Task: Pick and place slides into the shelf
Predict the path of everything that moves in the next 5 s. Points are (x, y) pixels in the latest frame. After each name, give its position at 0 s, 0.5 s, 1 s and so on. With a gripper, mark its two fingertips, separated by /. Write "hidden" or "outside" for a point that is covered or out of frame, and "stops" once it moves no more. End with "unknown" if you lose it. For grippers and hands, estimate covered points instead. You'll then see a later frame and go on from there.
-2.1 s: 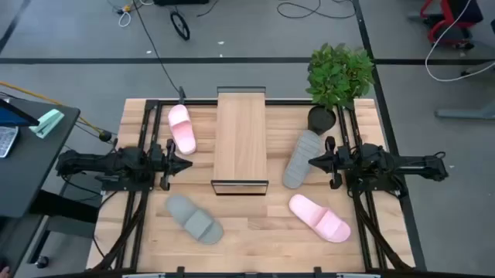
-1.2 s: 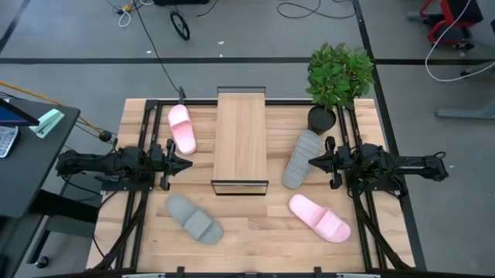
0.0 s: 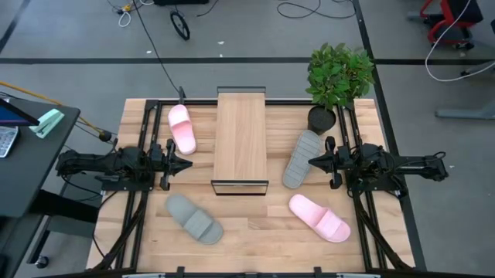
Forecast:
robot's left gripper: (193, 164)/(192, 165) (193, 163)/(192, 165) (193, 163)/(192, 165) (193, 164)/(192, 165) (193, 163)/(192, 165) (193, 163)/(192, 165) (193, 163)/(192, 164) (191, 160)/(190, 162) (186, 147)/(187, 153) (190, 147)/(190, 157) (189, 149)/(190, 159)
robot's right gripper: (309, 162)/(309, 161) (309, 162)/(309, 161) (309, 162)/(309, 161) (309, 162)/(309, 161) (309, 162)/(309, 161) (309, 162)/(309, 161) (309, 162)/(309, 161) (312, 157)/(312, 156) (303, 157)/(302, 153) (303, 168)/(303, 162) (304, 167)/(306, 162)

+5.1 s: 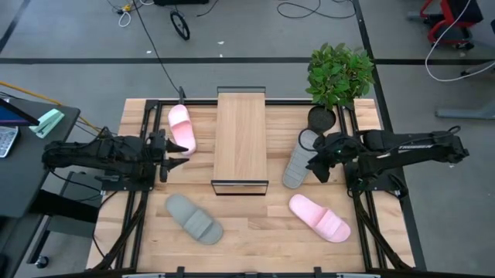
robot's left gripper: (188, 150)/(189, 159) (189, 155)/(189, 162) (194, 175)/(194, 180) (200, 177)/(200, 183) (199, 173)/(199, 180) stops
robot's right gripper: (305, 168)/(308, 163) (307, 169)/(310, 164) (307, 169)/(310, 165) (312, 174)/(314, 170) (320, 185)/(323, 181) (322, 198)/(326, 194) (334, 225)/(340, 222) (331, 230)/(340, 227) (330, 231)/(340, 226) (332, 220)/(339, 211) (323, 219)/(329, 206)

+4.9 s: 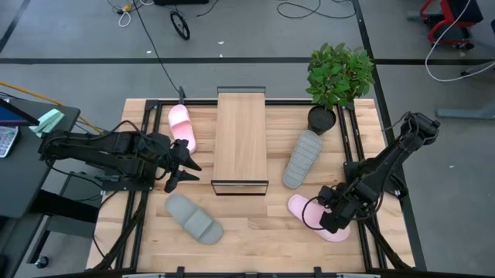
pink slide sandal: (319, 219) (319, 219) (319, 219) (318, 208) (285, 167) (272, 148) (267, 147) (259, 151) (248, 157) (247, 165) (247, 165)
robot's left gripper: (201, 170)/(199, 179) (201, 170)/(199, 179) (201, 170)/(199, 179) (201, 170)/(199, 179) (201, 170)/(199, 179) (203, 163)/(202, 172) (205, 144)/(207, 153) (196, 140)/(198, 148) stops
robot's right gripper: (323, 219)/(329, 207) (323, 221)/(329, 209) (329, 218)/(330, 217) (329, 203)/(330, 201) (297, 158)/(297, 156) (282, 139)/(282, 137) (273, 135)/(273, 134) (262, 140)/(262, 139) (258, 148)/(258, 147) (256, 156)/(256, 155) (256, 156)/(256, 155)

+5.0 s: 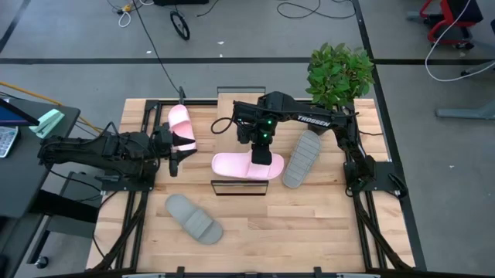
robot's left gripper: (195, 141)/(197, 150) (195, 141)/(197, 150) (195, 142)/(197, 150) (195, 142)/(197, 150) (195, 142)/(197, 150) (194, 143)/(196, 151) (194, 143)/(196, 151) (194, 143)/(196, 151) (194, 143)/(196, 151) (194, 143)/(196, 152) (189, 128)/(193, 135)
robot's right gripper: (256, 156)/(256, 155) (256, 156)/(256, 155) (258, 160)/(258, 159) (257, 161)/(257, 160) (256, 163)/(256, 160) (254, 165)/(254, 158) (253, 166)/(253, 157) (253, 167)/(254, 156) (253, 166)/(254, 154) (256, 163)/(257, 151) (271, 155)/(272, 142)

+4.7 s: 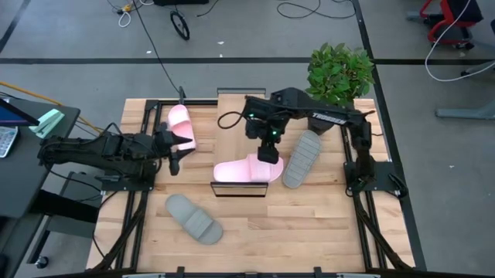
pink slide sandal: (182, 129) (182, 129) (182, 129) (182, 129) (182, 129) (182, 129) (182, 129) (180, 128) (179, 126) (185, 126) (196, 135)
robot's left gripper: (192, 140)/(195, 148) (181, 111)/(187, 118) (175, 98)/(181, 104) (177, 106)/(181, 113) (172, 107)/(177, 112) (174, 115)/(179, 121) (177, 121)/(183, 128) (178, 124)/(178, 124) (173, 120)/(173, 120) (179, 110)/(180, 111) (196, 121)/(196, 122)
robot's right gripper: (261, 161)/(262, 149) (280, 147)/(281, 131) (283, 146)/(282, 130) (283, 146)/(282, 130) (283, 146)/(282, 130) (283, 146)/(282, 130) (283, 146)/(282, 130) (281, 146)/(280, 129) (282, 146)/(281, 129) (289, 144)/(288, 127) (301, 129)/(304, 112)

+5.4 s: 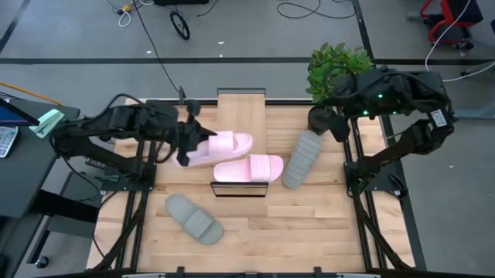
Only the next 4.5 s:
pink slide sandal: (213, 148) (222, 143) (230, 138) (237, 135) (241, 134) (244, 132) stops
robot's left gripper: (216, 134)/(216, 135) (232, 135)/(232, 135) (238, 128)/(238, 128) (240, 122)/(240, 123) (244, 124)/(244, 125) (248, 120)/(248, 120) stops
robot's right gripper: (314, 118)/(320, 104) (310, 132)/(319, 125) (306, 149)/(311, 140) (299, 153)/(299, 143) (288, 145)/(286, 134) (284, 144)/(281, 131) (291, 126)/(295, 111) (309, 121)/(316, 116) (293, 123)/(302, 121) (276, 122)/(287, 127)

